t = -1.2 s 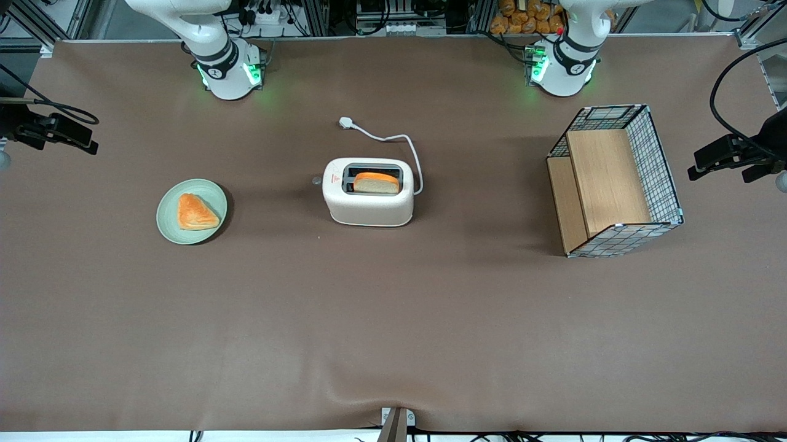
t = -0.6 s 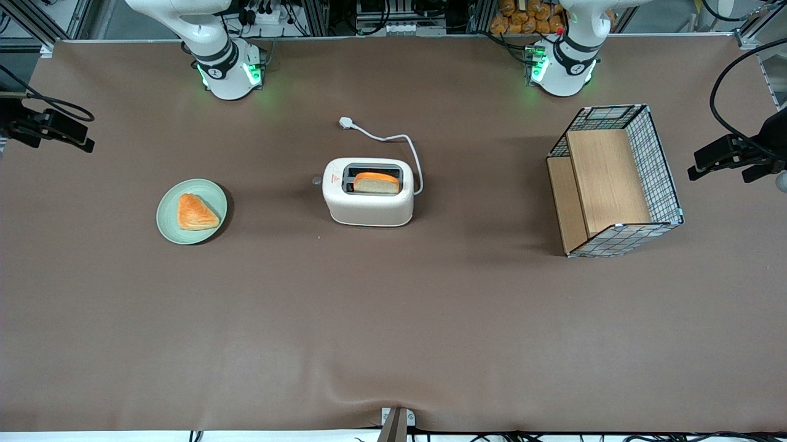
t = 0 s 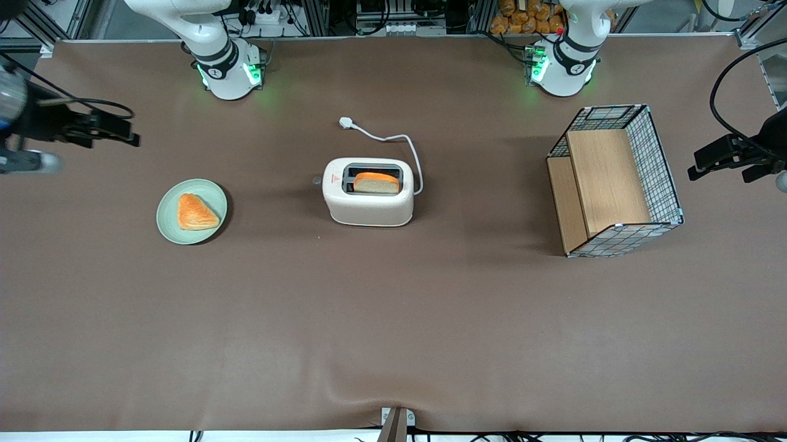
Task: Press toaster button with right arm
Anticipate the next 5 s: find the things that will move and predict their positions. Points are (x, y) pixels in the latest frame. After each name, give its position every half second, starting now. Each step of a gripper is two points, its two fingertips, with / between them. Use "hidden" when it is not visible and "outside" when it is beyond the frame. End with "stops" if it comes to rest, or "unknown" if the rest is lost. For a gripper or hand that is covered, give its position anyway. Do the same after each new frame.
grey toaster lever: (317, 180) (317, 180) (317, 180) (317, 180) (317, 180) (317, 181) (317, 182) (317, 184) (318, 188) (318, 192) (318, 196)
gripper: (96, 144)/(139, 142) (162, 157)/(201, 151) (225, 171)/(257, 168) (258, 171)/(287, 169) (287, 166)/(315, 164) (304, 166)/(322, 167) (318, 173)/(318, 173) (318, 177)/(318, 177) (315, 182)/(315, 182) (317, 186)/(318, 186) (319, 189)/(319, 189)

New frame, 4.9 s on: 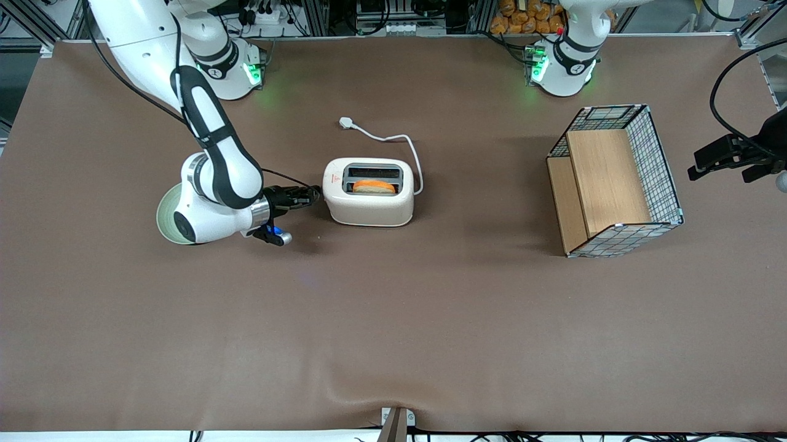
grey toaster lever: (318, 196) (318, 196) (317, 183) stops
gripper: (319, 189)/(319, 189) (319, 189)/(319, 189) (302, 192)/(304, 193) (253, 205)/(270, 207) (178, 209)/(211, 210) (107, 206)/(148, 208) (70, 190)/(112, 189) (64, 171)/(110, 169) (50, 150)/(97, 151) (42, 149)/(90, 150) (40, 147)/(89, 148)

